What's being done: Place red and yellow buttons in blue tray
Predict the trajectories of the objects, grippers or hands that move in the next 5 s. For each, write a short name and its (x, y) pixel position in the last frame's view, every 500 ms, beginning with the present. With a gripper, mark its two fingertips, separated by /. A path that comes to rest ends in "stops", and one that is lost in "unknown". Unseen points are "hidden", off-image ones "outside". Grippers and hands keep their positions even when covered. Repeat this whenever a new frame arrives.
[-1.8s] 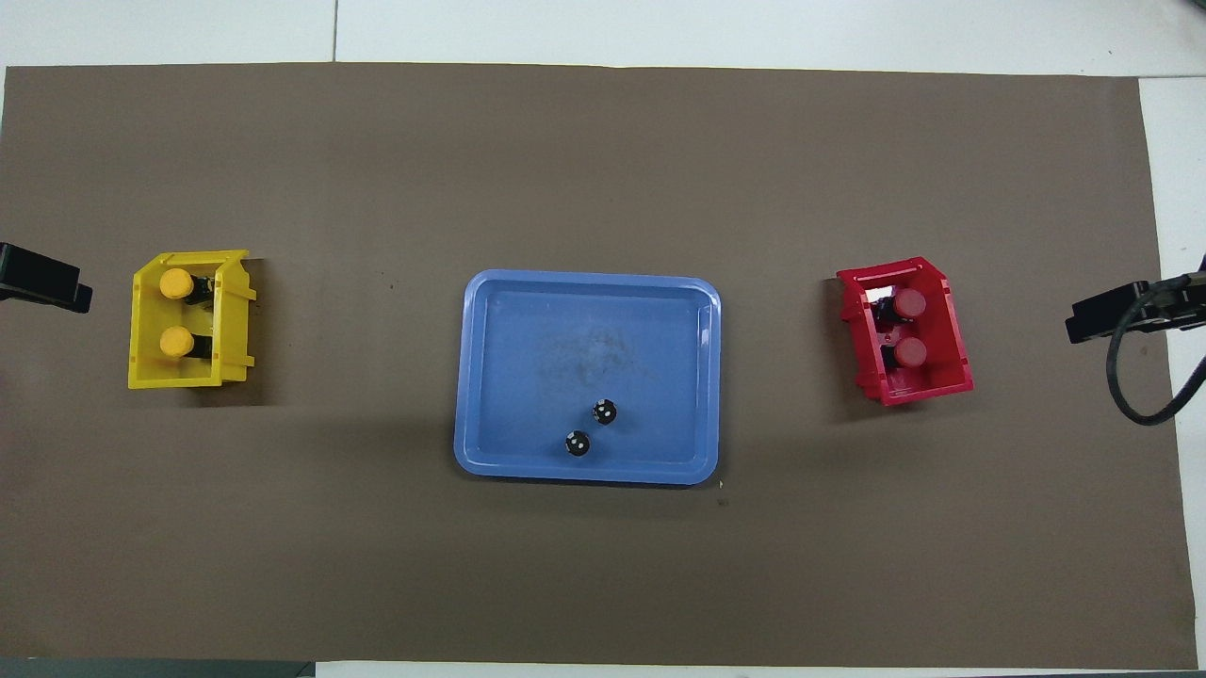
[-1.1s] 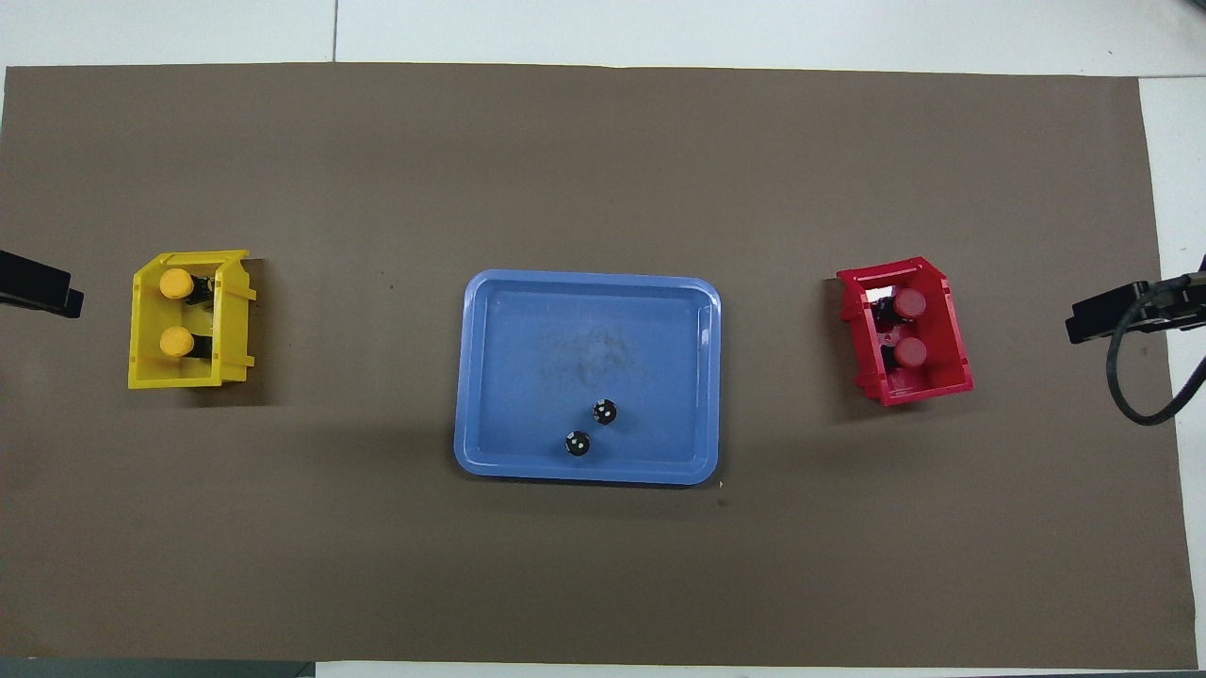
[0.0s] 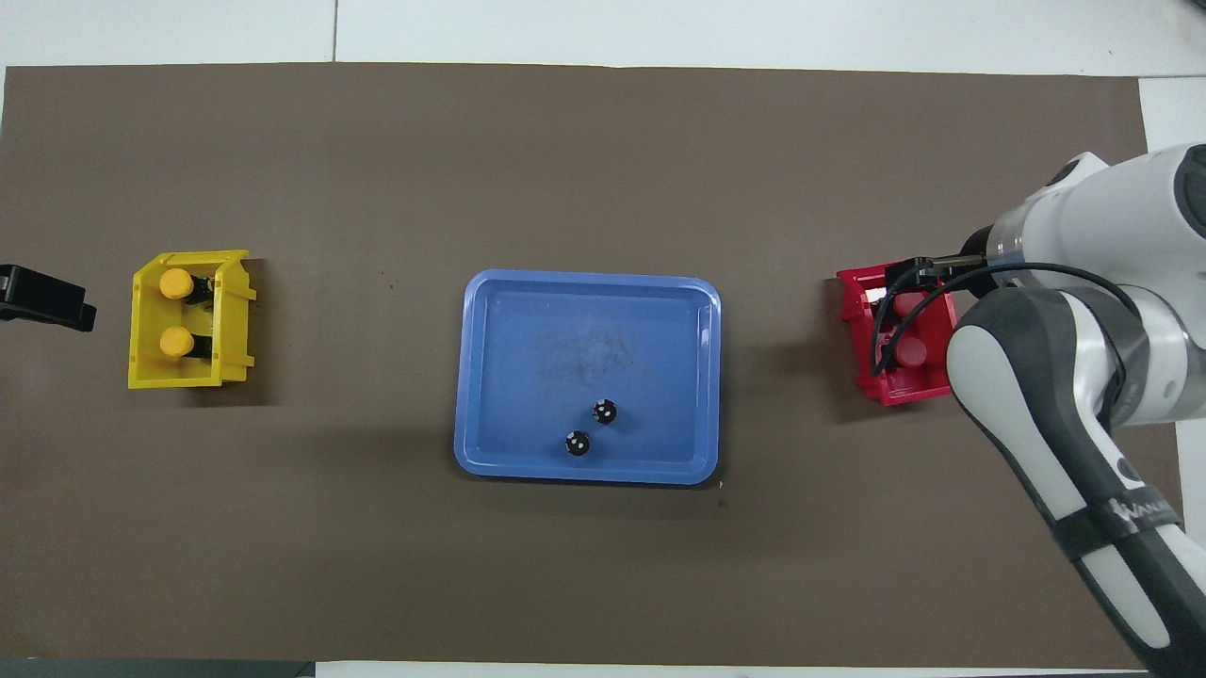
red button: (903, 305) (903, 305) (903, 305) (912, 295) (877, 273) (661, 308) hidden hidden (599, 348) stops
robot's left gripper: (79, 317)/outside (88, 326)/outside (92, 330)/outside (96, 332)/outside (96, 335)/outside (97, 335)/outside (89, 338)/outside (106, 311)/(13, 311) (177, 281)/(124, 282) (193, 275)/(144, 276) (186, 276)/(155, 276)
robot's right gripper: (972, 280)/(896, 284) (936, 279)/(882, 280) (925, 294)/(876, 295) (919, 302)/(889, 303) (914, 262)/(880, 262) (674, 298)/(642, 290) (602, 342)/(573, 334) (618, 345)/(580, 336) (752, 290)/(687, 281) (950, 321)/(884, 327) (964, 322)/(908, 336)

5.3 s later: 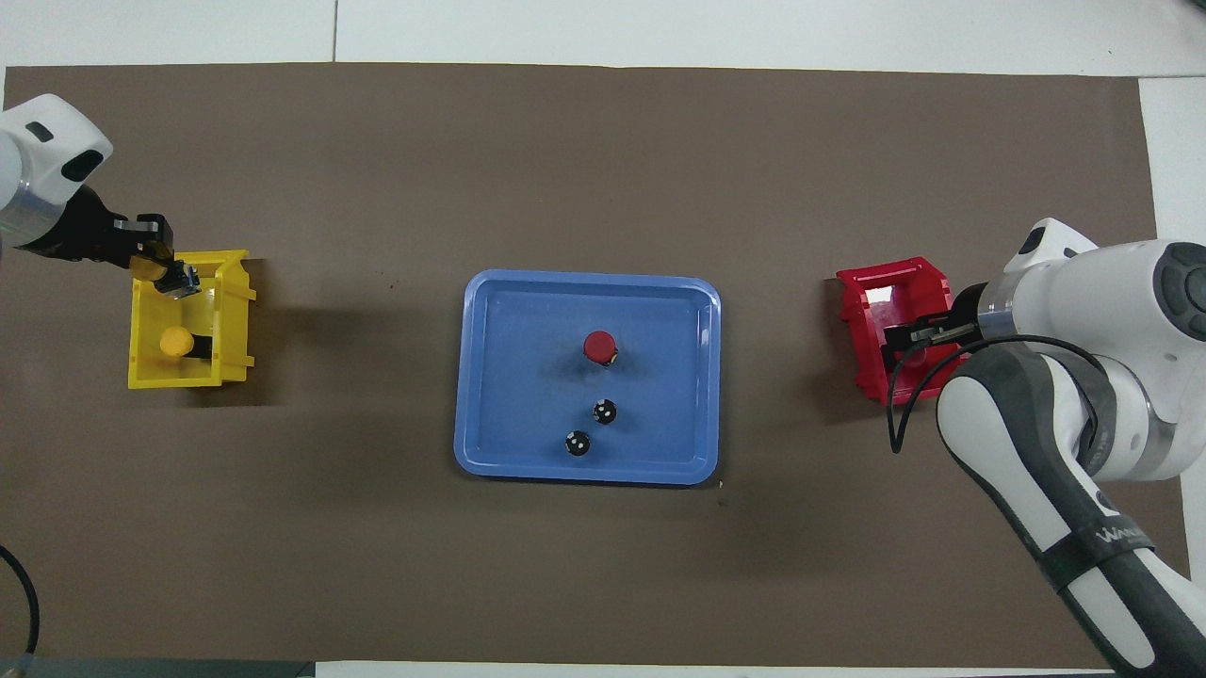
red button: (904, 354) (904, 354) (904, 354) (905, 354) (908, 347) (916, 313) (727, 307) hidden hidden (686, 343) (686, 343)
yellow button: (162, 273) (374, 297) (515, 344) (539, 352) stops
yellow button: (183, 343) (183, 343) hidden (183, 343) (183, 343) (183, 343) (183, 343) (183, 343) (182, 342) (176, 338) (209, 312)
robot's left gripper: (164, 259)/(128, 260) (429, 297)/(394, 301) (517, 323)/(486, 327) (548, 339)/(518, 343) (554, 327)/(499, 338) (345, 262)/(271, 274) (192, 265)/(110, 269) (184, 308)/(121, 311) (198, 328)/(143, 330) (178, 324)/(146, 326) (208, 285)/(172, 290)
robot's right gripper: (944, 319)/(892, 333) (935, 336)/(887, 347) (934, 342)/(887, 352) (931, 346)/(890, 355) (924, 349)/(896, 356) (935, 308)/(902, 314) (723, 310)/(689, 308) (704, 336)/(673, 334) (706, 343)/(671, 342) (785, 310)/(710, 303) (1069, 312)/(966, 294)

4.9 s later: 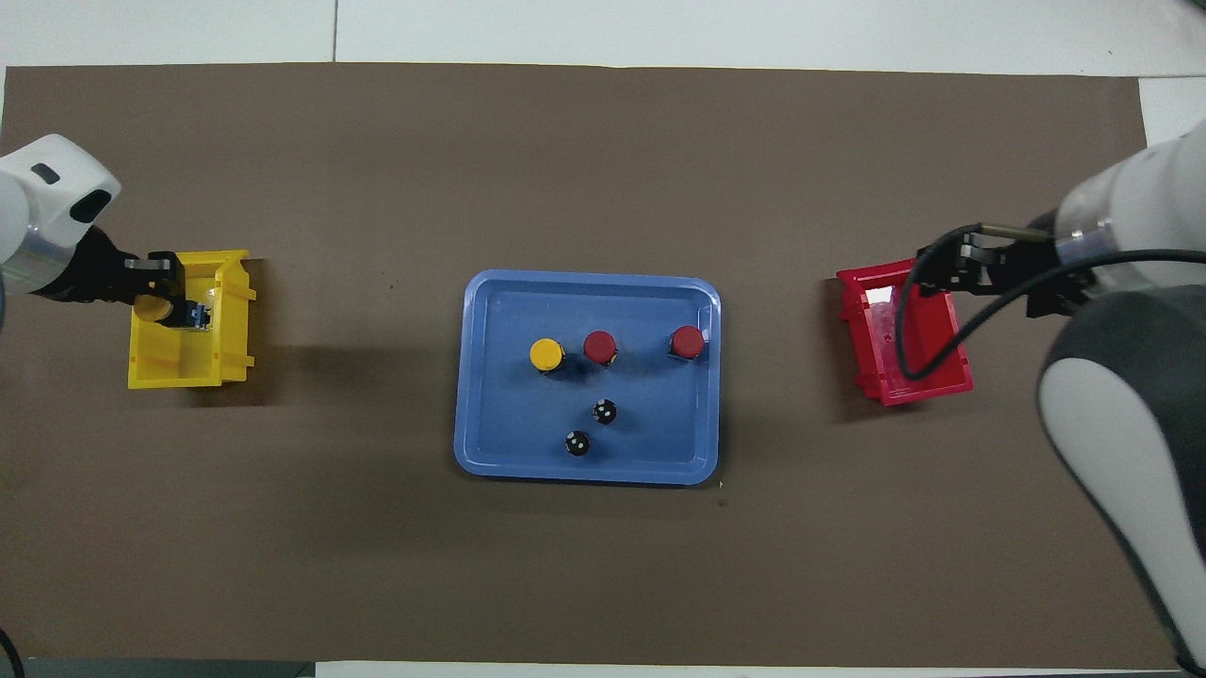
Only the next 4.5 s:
yellow button: (168, 309) (438, 331) (505, 361) (489, 358) stops
robot's left gripper: (175, 292)/(140, 296) (460, 314)/(427, 320) (514, 346)/(485, 350) (497, 341)/(468, 346) (508, 334)/(443, 345) (391, 303)/(305, 311) (212, 282)/(118, 291) (131, 312)/(29, 314) (99, 315)/outside (97, 315)/outside
robot's right gripper: (1027, 303)/(929, 285) (1193, 313)/(1083, 299) (1192, 320)/(1085, 311) (1189, 320)/(1083, 316) (1180, 318)/(1074, 317) (1168, 320)/(1063, 322) (1150, 325)/(1045, 329) stops

